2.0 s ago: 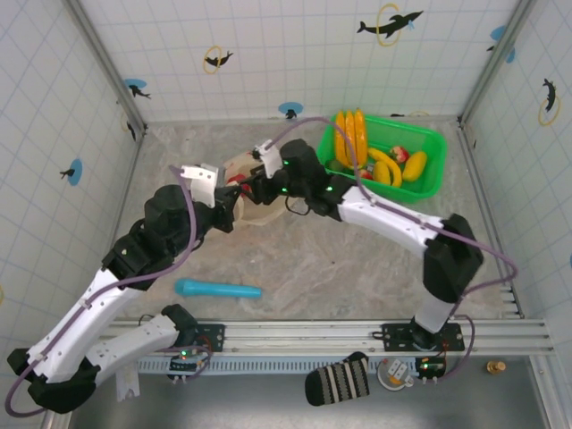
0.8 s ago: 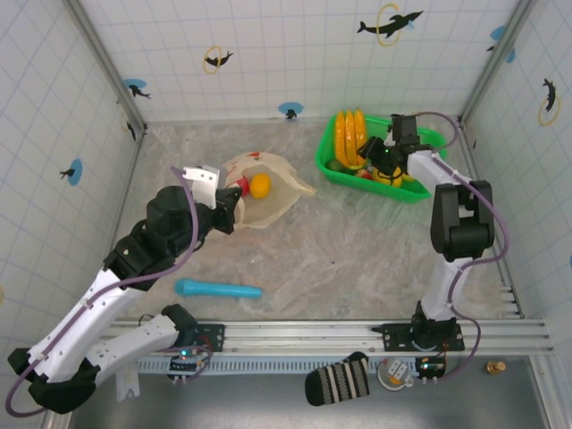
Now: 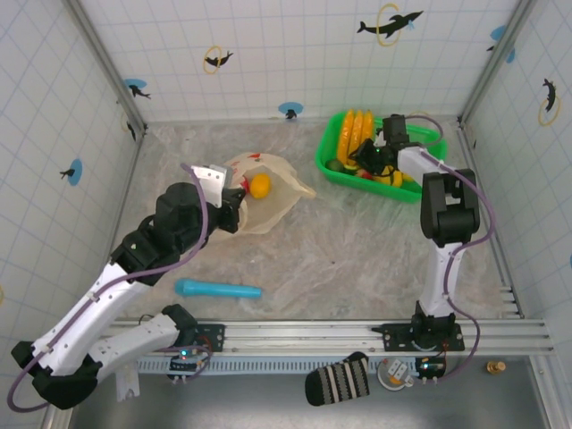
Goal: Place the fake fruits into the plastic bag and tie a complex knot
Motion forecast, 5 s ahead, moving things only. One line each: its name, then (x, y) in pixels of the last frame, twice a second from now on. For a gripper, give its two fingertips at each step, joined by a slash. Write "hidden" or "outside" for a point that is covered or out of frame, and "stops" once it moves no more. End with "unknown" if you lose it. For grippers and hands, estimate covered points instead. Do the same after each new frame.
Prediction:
red apple with stem: (364, 176) (364, 176) (370, 177) stops
robot's right gripper: (349, 155)/(356, 161) (353, 145)/(367, 154) (338, 157)/(354, 163) (345, 161)/(364, 164) (354, 163)/(374, 160) (346, 162)/(371, 158) (359, 131)/(384, 134) (359, 152)/(380, 157) (382, 142)/(394, 156) (374, 151)/(380, 158) (381, 151)/(383, 152)

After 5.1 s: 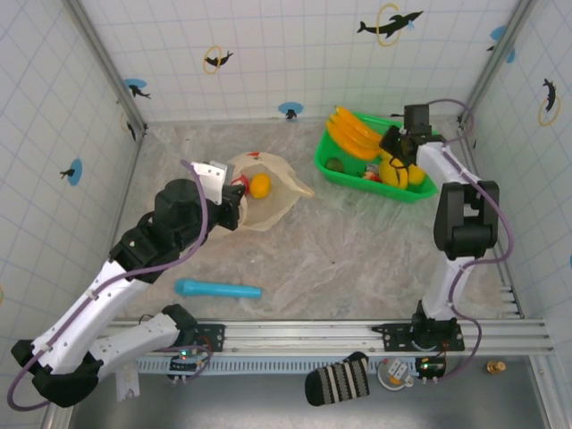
bunch of orange-yellow bananas: (355, 135) (318, 141) (296, 173) (282, 203) (267, 204) (253, 206) (247, 208) (241, 210) stops
robot's right gripper: (384, 142)/(386, 144) (371, 121)/(374, 121) (336, 172)/(339, 171) (323, 212)/(326, 211) (318, 194)/(321, 194) (285, 199)/(288, 198) (251, 192)/(254, 190) (241, 194)/(259, 186) (262, 185)/(276, 178) (364, 139)/(381, 143) (384, 144)/(409, 146)

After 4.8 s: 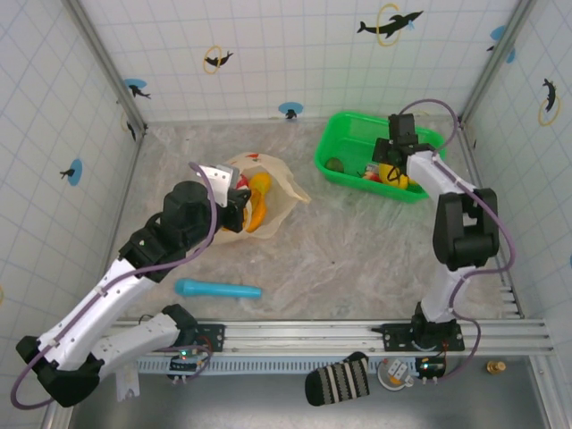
red apple with pale patch: hidden hidden hidden hidden (396, 154) hidden hidden hidden hidden (256, 211) hidden
robot's right gripper: (379, 150)/(400, 154) (390, 147)/(413, 149) (392, 150)/(410, 153) (392, 141)/(407, 145) (392, 137)/(413, 143) (383, 148)/(403, 151) (388, 143)/(405, 146) (323, 118)/(341, 118) (255, 197)/(268, 186) (229, 207)/(243, 200) (216, 208)/(234, 198)

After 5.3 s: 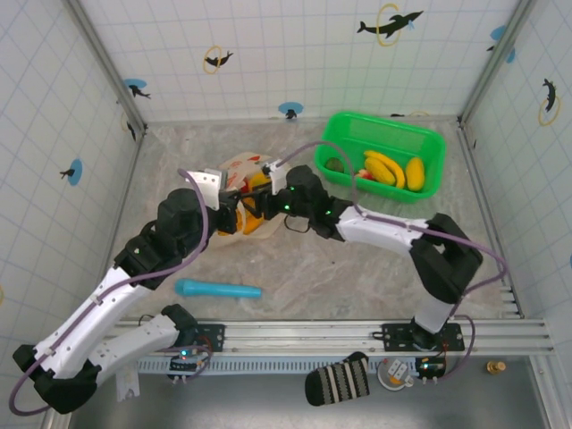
dark green avocado: (334, 165) hidden hidden (334, 165) (335, 165) (344, 138) (300, 159) (261, 200) hidden hidden (241, 207)
robot's right gripper: (238, 198)/(253, 190) (290, 162)/(306, 153) (338, 131)/(357, 135) (331, 155)/(347, 161) (327, 166)/(342, 171) (338, 140)/(353, 145) (285, 175)/(298, 166) (252, 221)/(264, 210) (218, 215)/(235, 205) (226, 204)/(237, 197) (250, 194)/(262, 187)

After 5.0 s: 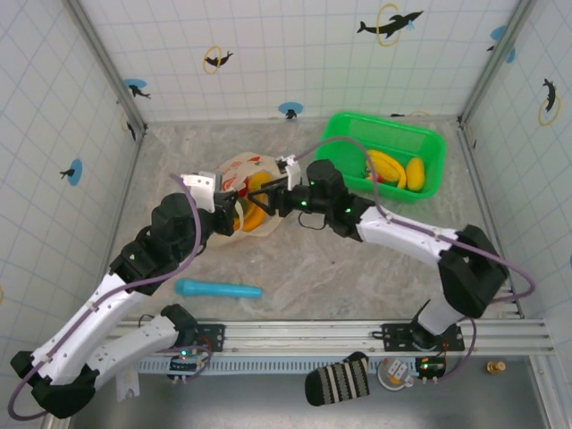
single yellow banana: (391, 165) hidden hidden (388, 165) (386, 162) (389, 158) (392, 164) (395, 166) (394, 164) (400, 145) (380, 138)
small yellow mango: (382, 169) hidden hidden (380, 169) (378, 167) (378, 165) (371, 162) (369, 162) (369, 161) stops
red apple with stem: (374, 177) (374, 177) (371, 177) (368, 176) (357, 173) (355, 172) (353, 171) (353, 171) (353, 170) (341, 159) (340, 157)
robot's left gripper: (236, 194)/(236, 194) (239, 197)/(239, 197) (245, 199)/(245, 199) (252, 200)/(252, 200) (254, 200)/(254, 200) (254, 199)/(254, 199) (255, 199)/(255, 199) (257, 198)/(257, 198) (257, 198)/(257, 198) (255, 197)/(255, 197) (249, 192)/(249, 192)
robot's right gripper: (249, 195)/(261, 187) (343, 145)/(362, 148) (355, 134)/(383, 136) (370, 162)/(399, 162) (371, 160)/(390, 162) (376, 149)/(395, 152) (375, 148)/(397, 151) (380, 155)/(401, 158) (387, 158)/(397, 160) (404, 134)/(411, 136) (383, 122)/(391, 123)

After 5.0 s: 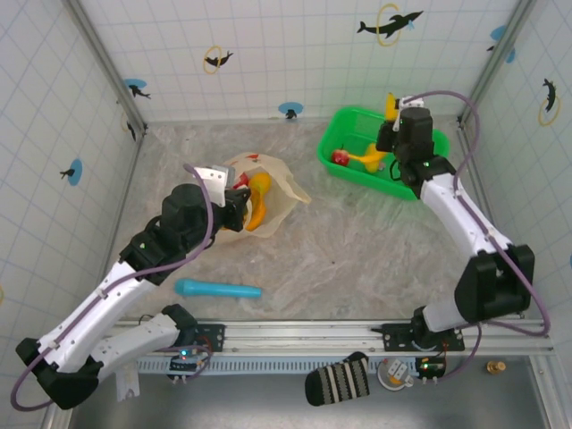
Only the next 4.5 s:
single yellow banana: (380, 138) (282, 192) (266, 192) (260, 199) hidden hidden (251, 220) stops
robot's left gripper: (249, 192)/(249, 192) (248, 192)/(248, 192) (245, 192)/(245, 192) (244, 191)/(244, 191) (245, 188)/(245, 188) (243, 187)/(243, 187) (236, 183)/(236, 183) (238, 183)/(239, 183) (241, 189)/(242, 189) (246, 192)/(247, 192)
robot's right gripper: (387, 123)/(395, 124) (288, 169)/(296, 164) (271, 179)/(279, 174) (256, 189)/(265, 185) (242, 206)/(250, 199) (225, 202)/(244, 187) (250, 202)/(268, 184) (296, 187)/(318, 174) (294, 207)/(310, 190) (295, 205)/(297, 203)

